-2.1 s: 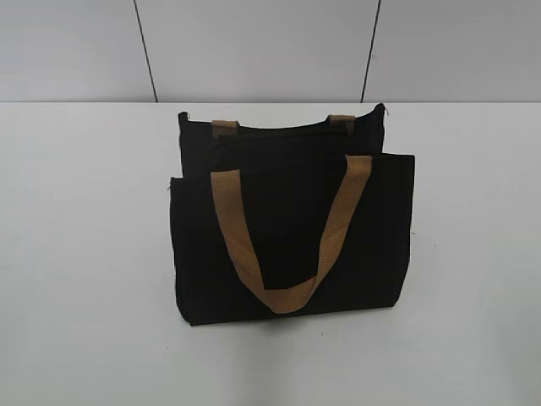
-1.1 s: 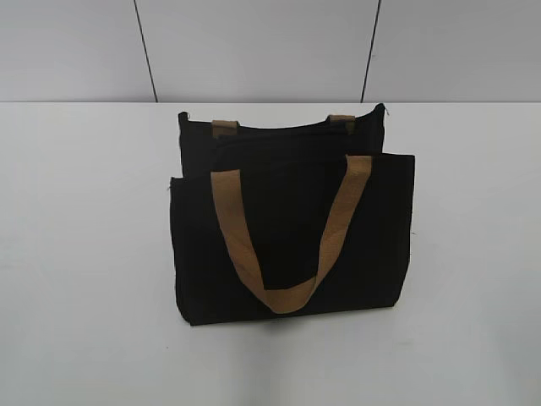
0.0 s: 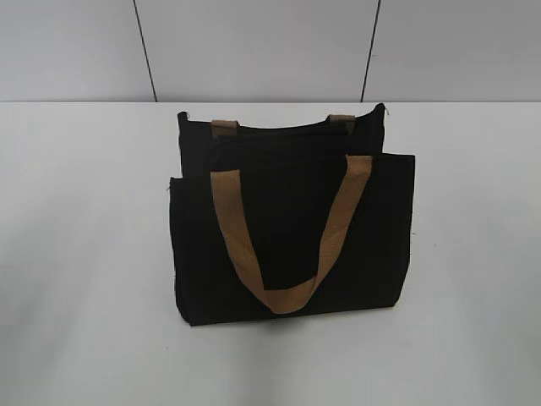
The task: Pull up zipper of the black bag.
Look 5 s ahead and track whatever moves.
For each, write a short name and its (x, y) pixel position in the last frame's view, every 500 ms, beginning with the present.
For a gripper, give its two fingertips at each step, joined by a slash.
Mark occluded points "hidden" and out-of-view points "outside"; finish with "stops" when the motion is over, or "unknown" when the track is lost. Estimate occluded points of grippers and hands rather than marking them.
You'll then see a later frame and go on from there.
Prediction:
metal zipper pull with ring: hidden hidden hidden hidden hidden hidden (158, 155) (158, 150) (168, 152) stops
robot's left gripper: outside (92, 171)/(107, 193) (152, 204)/(158, 229) (187, 218)/(191, 243) (204, 219)/(209, 244) (203, 236)/(204, 240) (177, 189)/(179, 193) (163, 169)/(164, 170) (146, 138)/(147, 139) stops
robot's right gripper: outside outside (523, 10)/outside (523, 10)/outside (523, 10)/outside (523, 9)/outside (361, 4)/outside (194, 88)/(211, 53) (133, 110)/(172, 100) (127, 170)/(166, 166) (146, 162)/(183, 159)

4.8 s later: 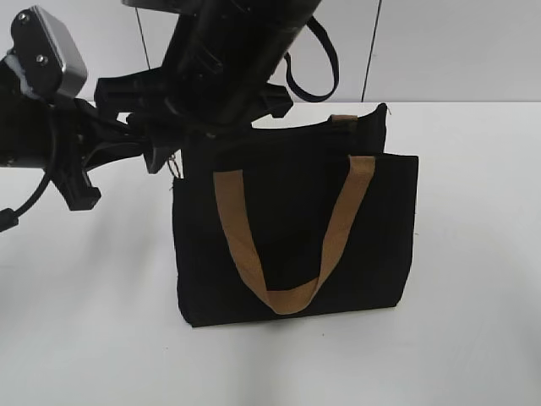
robot's left gripper: (146, 142)/(146, 144) (146, 142)/(146, 144) (146, 142)/(146, 144) (139, 124)/(139, 125) (131, 104)/(132, 105) (122, 86)/(123, 87) (110, 62)/(111, 63) (109, 68)/(110, 69) (98, 68)/(99, 69) (98, 139)/(98, 140) (92, 146)/(92, 147)
robot's right gripper: (148, 165)/(185, 161) (145, 160)/(182, 158) (147, 180)/(182, 177) (149, 180)/(181, 177) (147, 173)/(179, 170) (146, 171)/(178, 168) (149, 166)/(180, 164) (150, 157)/(168, 156) (171, 171)/(171, 171) (184, 179)/(184, 179) (197, 167)/(197, 167)

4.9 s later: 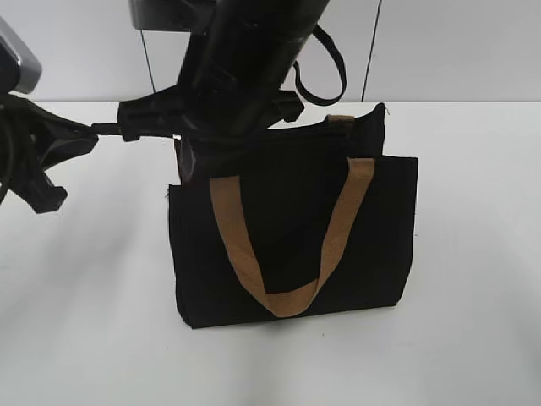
black tote bag with brown handles: (290, 222) (289, 219) (289, 215) (291, 211) (293, 206) (294, 213) (295, 220) stops
metal zipper pull with ring: hidden hidden (269, 127) (306, 118) (342, 109) (359, 123) (361, 137) stops
robot's left gripper: (89, 140)/(90, 141) (93, 150)/(94, 151) (82, 148)/(83, 149) (83, 148)/(83, 149) (84, 149)/(85, 149) (76, 131)/(98, 153) (19, 65)/(66, 88) (26, 135)/(59, 158) outside outside outside
robot's right gripper: (191, 174)/(191, 174) (233, 154)/(233, 154) (286, 155)/(286, 155) (349, 137)/(349, 137) (371, 133)/(371, 133) (367, 109)/(399, 100) (394, 62)/(435, 50) (427, 40)/(470, 24) (503, 60)/outside outside outside

